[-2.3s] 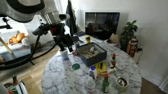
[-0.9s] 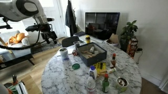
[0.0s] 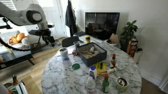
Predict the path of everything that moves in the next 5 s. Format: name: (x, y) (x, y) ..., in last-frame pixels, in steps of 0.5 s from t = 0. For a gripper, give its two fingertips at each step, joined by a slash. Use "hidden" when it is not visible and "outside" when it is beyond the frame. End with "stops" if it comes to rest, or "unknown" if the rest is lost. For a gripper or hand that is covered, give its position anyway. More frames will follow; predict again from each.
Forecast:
yellow pouch with green cap: hidden hidden hidden hidden hidden hidden (62, 50) (60, 46) (57, 53) (58, 65) (59, 67)
gripper: (54, 46)/(48, 45) (58, 48)/(55, 45) (63, 49)/(60, 47) (65, 50)/(63, 49) (65, 51)/(64, 50) (63, 50)/(63, 50) (62, 45)/(62, 45) (61, 41)/(60, 41) (59, 48)/(59, 48) (60, 60)/(59, 60) (61, 62)/(60, 60)

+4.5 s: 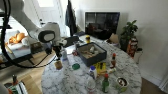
gripper: (59, 60)/(59, 60) (61, 62)/(60, 61) (61, 50)/(58, 47) (64, 50)/(61, 47) (66, 56)/(63, 54) (66, 58)/(65, 57) (64, 56)/(64, 56) (66, 57)/(66, 57) (71, 63)/(69, 59) (70, 65)/(69, 60) (69, 63)/(68, 58)

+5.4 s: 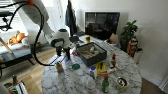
white cylindrical can: (65, 55) (66, 56) (67, 57) (67, 59) (68, 62) stops
gripper: (69, 59)/(67, 54) (70, 61)/(67, 56) (71, 65)/(69, 59) (69, 67)/(69, 60) (70, 72)/(71, 65) (71, 67)/(69, 61) (68, 53)/(63, 50) (64, 48)/(59, 45) (64, 49)/(58, 48) (67, 52)/(59, 53) (69, 54)/(62, 56)

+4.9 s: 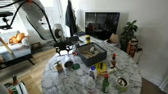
white cylindrical can: (68, 62) (68, 62) (68, 62) (67, 62) (67, 61) (67, 60) (67, 57) (67, 57) (66, 57) (67, 62) (67, 62)
gripper: (68, 54)/(61, 56) (70, 56)/(63, 58) (70, 57)/(63, 59) (70, 58)/(64, 60) (70, 58)/(64, 59) (70, 57)/(64, 58) (70, 54)/(64, 54) (69, 53)/(63, 53) (70, 49)/(64, 50) (70, 51)/(64, 52) (69, 50)/(63, 51)

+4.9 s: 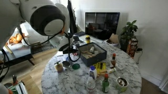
gripper: (70, 50)/(64, 51) (67, 49)/(61, 49) (67, 47)/(61, 48) (70, 48)/(63, 49) (70, 48)/(64, 49) (71, 50)/(65, 51) (73, 52)/(66, 55) (74, 55)/(68, 58) (72, 56)/(65, 58) (71, 58)/(64, 59) (70, 60)/(63, 60)

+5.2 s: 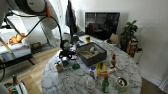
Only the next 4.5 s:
white cylindrical can: (66, 61) (65, 60) (65, 58) hidden hidden hidden hidden hidden hidden hidden
gripper: (69, 61)/(62, 61) (67, 58)/(61, 58) (66, 56)/(60, 57) (66, 56)/(60, 57) (66, 56)/(60, 57) (67, 55)/(62, 57) (69, 54)/(63, 56) (69, 55)/(64, 57) (69, 55)/(64, 57) (71, 56)/(66, 58)

